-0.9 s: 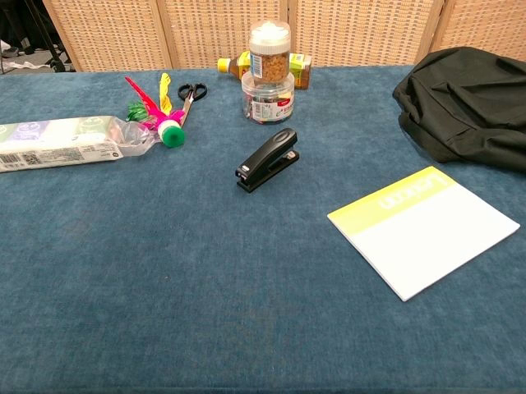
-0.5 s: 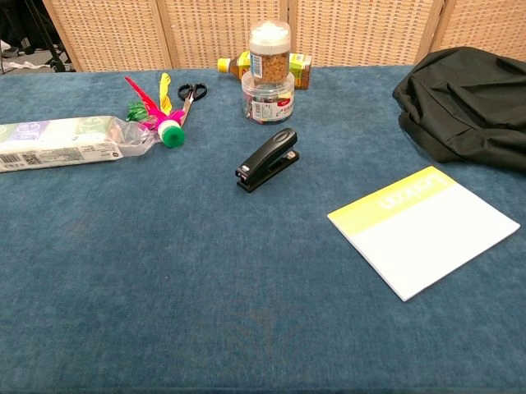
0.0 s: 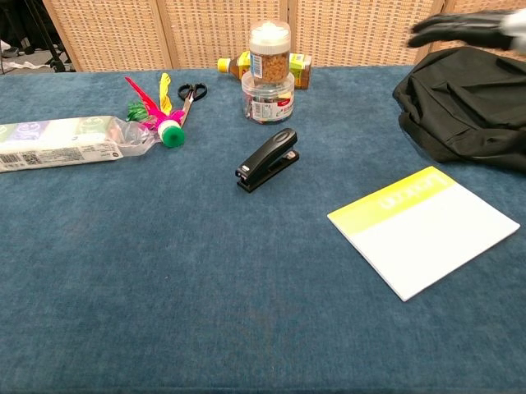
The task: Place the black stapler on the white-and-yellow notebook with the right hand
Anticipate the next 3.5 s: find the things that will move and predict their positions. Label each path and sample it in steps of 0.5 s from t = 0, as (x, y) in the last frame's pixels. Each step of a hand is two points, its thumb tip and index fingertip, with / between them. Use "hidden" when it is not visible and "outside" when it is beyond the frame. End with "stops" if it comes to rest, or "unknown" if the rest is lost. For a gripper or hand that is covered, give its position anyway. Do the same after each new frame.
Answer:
black stapler: (268, 160) (268, 160) (268, 160) (263, 146) (330, 135) (414, 160) (405, 189) (413, 202)
five-fingered robot hand: (498, 128)/(408, 44) (309, 155)/(245, 84) (287, 160)/(253, 132) (274, 149)/(253, 137) (345, 138)/(322, 124) (431, 161)/(406, 149) (420, 192)/(390, 170) (436, 210)/(373, 149)

